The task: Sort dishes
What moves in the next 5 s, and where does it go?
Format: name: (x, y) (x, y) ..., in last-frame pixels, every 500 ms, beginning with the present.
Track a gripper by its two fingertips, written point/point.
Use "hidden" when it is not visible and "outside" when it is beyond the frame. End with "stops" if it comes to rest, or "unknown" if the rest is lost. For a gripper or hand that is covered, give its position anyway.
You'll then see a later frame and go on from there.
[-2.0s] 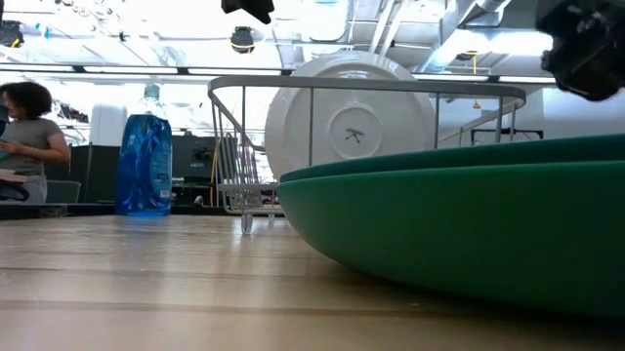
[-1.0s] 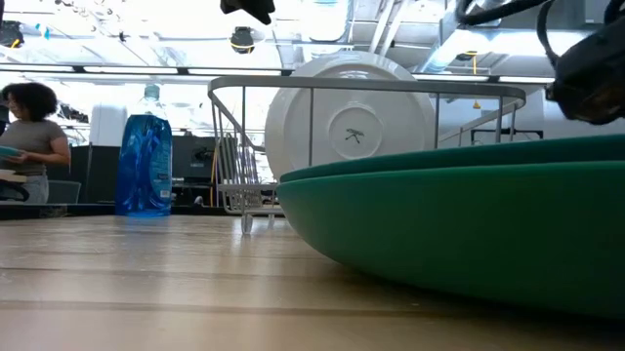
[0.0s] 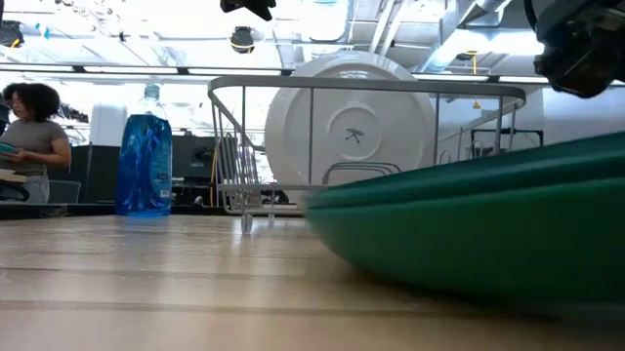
dark green plate: (571, 197) (579, 191) (577, 186) (579, 168) (545, 98) (511, 98) (488, 122) (472, 100) (484, 51) (487, 39) (485, 20)
light green plate: (571, 229) (579, 222) (577, 217) (579, 194) (545, 124) (511, 119) (488, 143) (472, 118) (484, 68) (487, 56) (487, 35)
left gripper: (269, 20)/(274, 7) (269, 20)/(275, 5) outside outside outside (281, 149)/(323, 80) (268, 167)/(298, 118) (261, 179)/(266, 149) (293, 150)/(285, 108) (300, 144)/(289, 102) (314, 128)/(303, 89)
right gripper: outside outside outside (607, 161)/(621, 175) (570, 121)/(586, 136) (540, 117)/(554, 133) (522, 141)/(537, 156) (525, 110)/(540, 125) (540, 61)/(554, 76) (552, 49)/(566, 63) (548, 26)/(562, 41)

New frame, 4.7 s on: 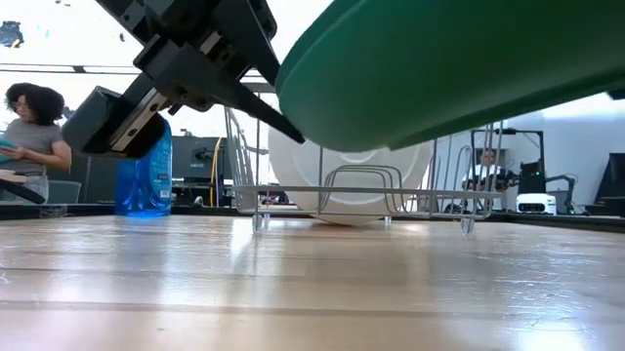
dark green plate: (488, 34) (483, 10) (474, 15) (459, 81) (463, 171) (469, 204) (469, 210) (460, 173) (443, 139) (436, 70) (421, 151)
light green plate: (488, 51) (486, 24) (477, 31) (462, 102) (465, 199) (467, 239) (464, 256) (450, 225) (435, 190) (431, 107) (413, 191)
left gripper: (303, 141)/(291, 99) (321, 119)/(311, 83) (307, 131)/(296, 91) (253, 182)/(253, 145) (209, 215)/(224, 193) (201, 206)/(224, 184) (195, 175)/(232, 148) (200, 149)/(229, 111) (182, 116)/(205, 82) (187, 79)/(208, 48) (193, 110)/(215, 94)
right gripper: (557, 44)/(571, 59) (542, 15)/(557, 29) (527, 20)/(542, 34) (530, 72)/(546, 86) (534, 145)/(551, 157) (520, 181)/(539, 190) (516, 182)/(535, 190) (518, 185)/(535, 193) (516, 173)/(533, 181) (506, 128)/(524, 138) (497, 159)/(517, 167)

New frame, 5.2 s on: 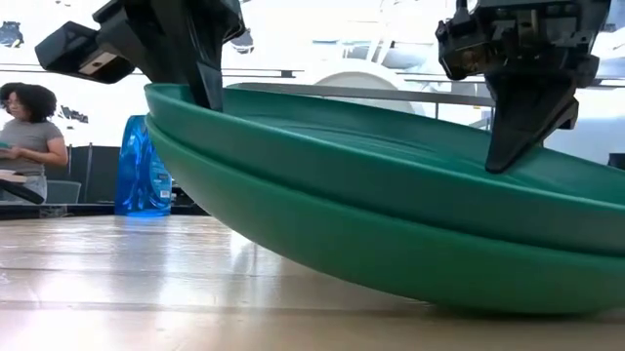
dark green plate: (415, 183) (454, 148) (454, 166) (451, 158) (449, 155) (449, 172) (457, 180) (467, 186) (477, 179) (469, 146) (473, 142)
light green plate: (405, 224) (444, 185) (444, 197) (442, 190) (439, 189) (439, 206) (449, 216) (461, 226) (483, 234) (503, 234) (503, 234)
left gripper: (195, 122)/(218, 112) (227, 98)/(254, 75) (228, 102)/(266, 84) (231, 80)/(280, 68) (235, 64)/(290, 56) (246, 79)/(287, 58) (248, 99)/(273, 87) (251, 115)/(263, 110) (256, 109)/(269, 105) (250, 99)/(265, 93) (264, 94)/(278, 89)
right gripper: (493, 172)/(514, 179) (518, 156)/(535, 166) (499, 150)/(517, 161) (498, 145)/(516, 157) (497, 143)/(514, 155) (494, 149)/(512, 160) (496, 151)/(513, 160) (501, 148)/(518, 154) (514, 129)/(529, 125) (498, 113)/(515, 118) (507, 116)/(524, 121)

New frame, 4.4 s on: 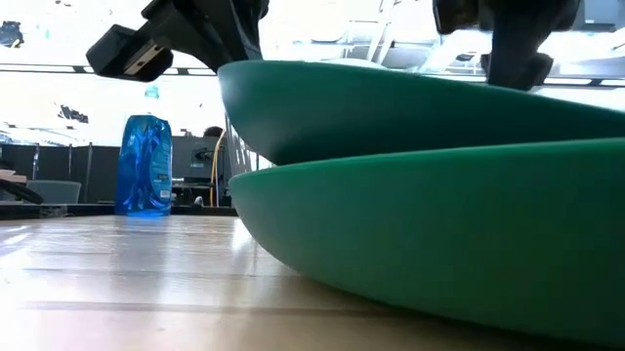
dark green plate: (469, 146) (472, 143) (474, 105) (478, 137) (488, 171) (507, 113) (510, 86) (498, 98) (498, 109) (500, 129) (490, 106)
light green plate: (503, 234) (503, 234) (503, 234) (498, 234) (498, 237) (510, 171) (510, 149) (498, 175) (498, 195) (502, 226) (506, 230)
wire dish rack: (367, 156) (367, 156) (367, 156) (367, 156) (350, 158) (350, 158) (350, 158) (350, 158) (350, 158) hidden hidden
white plate: (351, 142) (351, 142) (351, 142) (351, 142) (335, 145) (335, 145) (335, 145) hidden hidden hidden hidden
left gripper: (247, 99)/(263, 94) (261, 95)/(276, 90) (264, 64)/(278, 59) (282, 99)/(294, 94) (280, 87)/(290, 79) (271, 96)/(283, 84) (262, 92)/(278, 78) (237, 85)/(277, 65) (205, 130)/(277, 90) (200, 183)/(256, 142) (204, 183)/(224, 166)
right gripper: (496, 112)/(514, 117) (505, 116)/(522, 121) (498, 107)/(516, 113) (503, 117)/(520, 122) (518, 125)/(535, 129) outside outside outside outside outside outside

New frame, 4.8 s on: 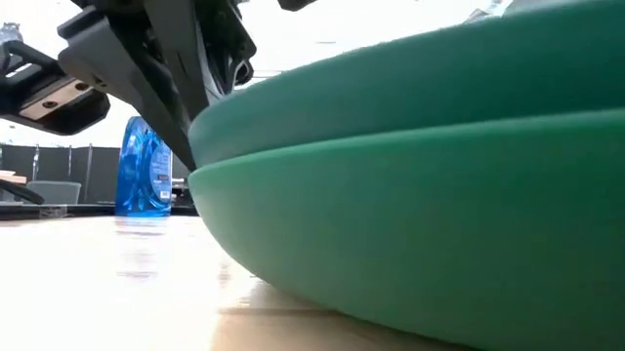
dark green plate: (503, 132) (471, 67) (439, 2) hidden hidden (397, 0) (415, 0) hidden hidden hidden hidden

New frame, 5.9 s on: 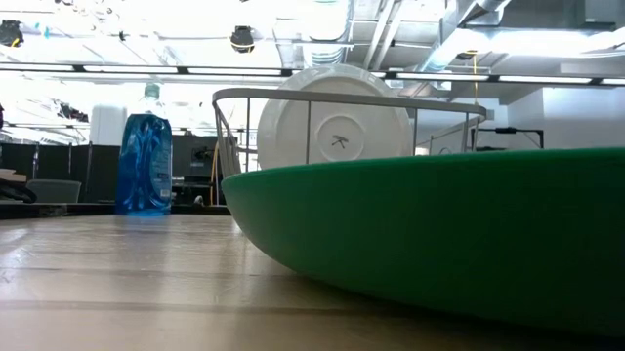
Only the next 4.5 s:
dark green plate: hidden hidden (395, 0) (376, 23) (356, 45) (343, 63) (343, 75) (340, 78) (339, 82) (338, 84)
left gripper: outside outside outside outside outside outside (228, 59)/(240, 48) (208, 104)/(222, 93) (202, 122)/(217, 112) (203, 123)/(217, 112)
right gripper: outside outside outside outside outside outside (393, 1)/(410, 12) (380, 3)/(400, 15) (375, 9)/(395, 20) (371, 10)/(393, 21)

